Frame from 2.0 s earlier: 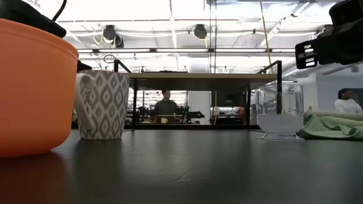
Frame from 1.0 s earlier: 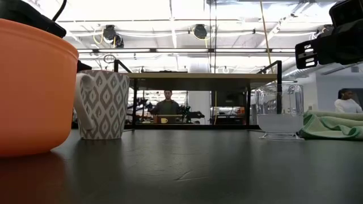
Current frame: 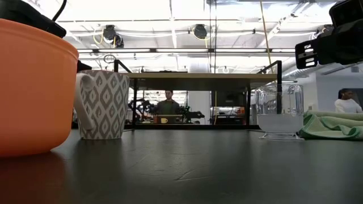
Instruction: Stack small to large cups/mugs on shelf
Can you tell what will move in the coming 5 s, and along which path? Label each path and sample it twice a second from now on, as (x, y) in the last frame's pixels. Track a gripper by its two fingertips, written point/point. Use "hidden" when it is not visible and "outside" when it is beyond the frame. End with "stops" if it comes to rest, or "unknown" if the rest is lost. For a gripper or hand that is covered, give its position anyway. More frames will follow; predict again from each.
left gripper: (92, 68)/(74, 76) (92, 68)/(74, 76) (92, 68)/(74, 76) (92, 68)/(74, 76) (92, 68)/(74, 76) (96, 58)/(76, 72) (95, 41)/(79, 67) (97, 31)/(84, 48) (99, 20)/(90, 29) (108, 26)/(102, 28) (119, 37)/(115, 32)

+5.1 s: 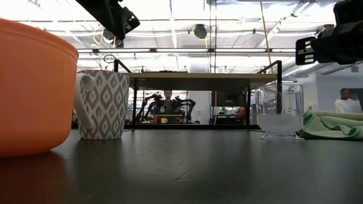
gray and white patterned mug: (102, 104) (102, 104) (102, 104) (102, 104) (102, 104) (100, 102) (112, 78) (117, 43) (114, 34) (114, 31) (129, 17)
left gripper: (122, 40)/(119, 33) (120, 58)/(111, 51) (112, 74)/(121, 74) (111, 78)/(124, 78) (111, 80)/(125, 79) (115, 78)/(121, 77) (120, 53)/(125, 53) (112, 23)/(117, 20) (99, 19)/(104, 16) (95, 22)/(99, 17) (110, 11)/(112, 6)

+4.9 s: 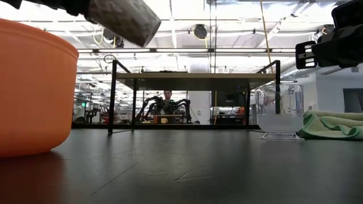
gray and white patterned mug: (124, 18) (142, 14) (140, 4) (147, 18) (148, 30) (148, 49) (143, 56) (140, 52) (141, 51) (143, 54) (144, 55)
left gripper: (104, 13)/(107, 9) (126, 4)/(128, 0) (126, 0)/(129, 0) (136, 5)/(140, 3) (141, 18)/(145, 17) (144, 35)/(148, 34) (142, 41)/(146, 41) (140, 37)/(143, 37) (140, 36)/(144, 36) (142, 40)/(146, 39) (142, 41)/(146, 40)

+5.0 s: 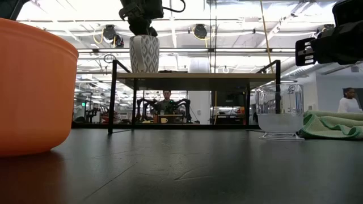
left gripper: (142, 41)/(146, 40) (142, 42)/(146, 41) (140, 42)/(147, 42) outside outside outside outside outside (83, 23)/(75, 18) (75, 24)/(64, 21) (64, 26)/(49, 25)

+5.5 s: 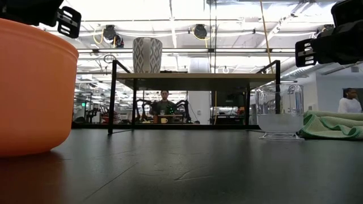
left gripper: (54, 27)/(35, 29) (44, 19)/(26, 18) outside outside outside outside (61, 11)/(27, 0) (54, 25)/(23, 2) (59, 28)/(41, 14) (64, 38)/(39, 22) (68, 51)/(36, 33)

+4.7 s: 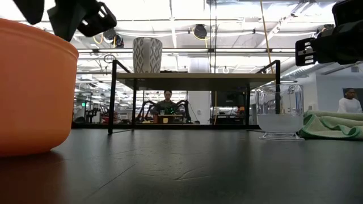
large orange plastic cup: (27, 88) (27, 88) (27, 88) (27, 88) (27, 88) (27, 88) (27, 88) (21, 89) (19, 77) (32, 52) (45, 44)
left gripper: (66, 44)/(33, 24) (69, 55)/(37, 39) (67, 57)/(35, 42) (67, 59)/(36, 44) (68, 60)/(39, 45) (70, 61)/(42, 46) (69, 67)/(45, 55) (62, 71)/(48, 62) (62, 63)/(54, 57) (71, 45)/(63, 39) (75, 37)/(68, 34)

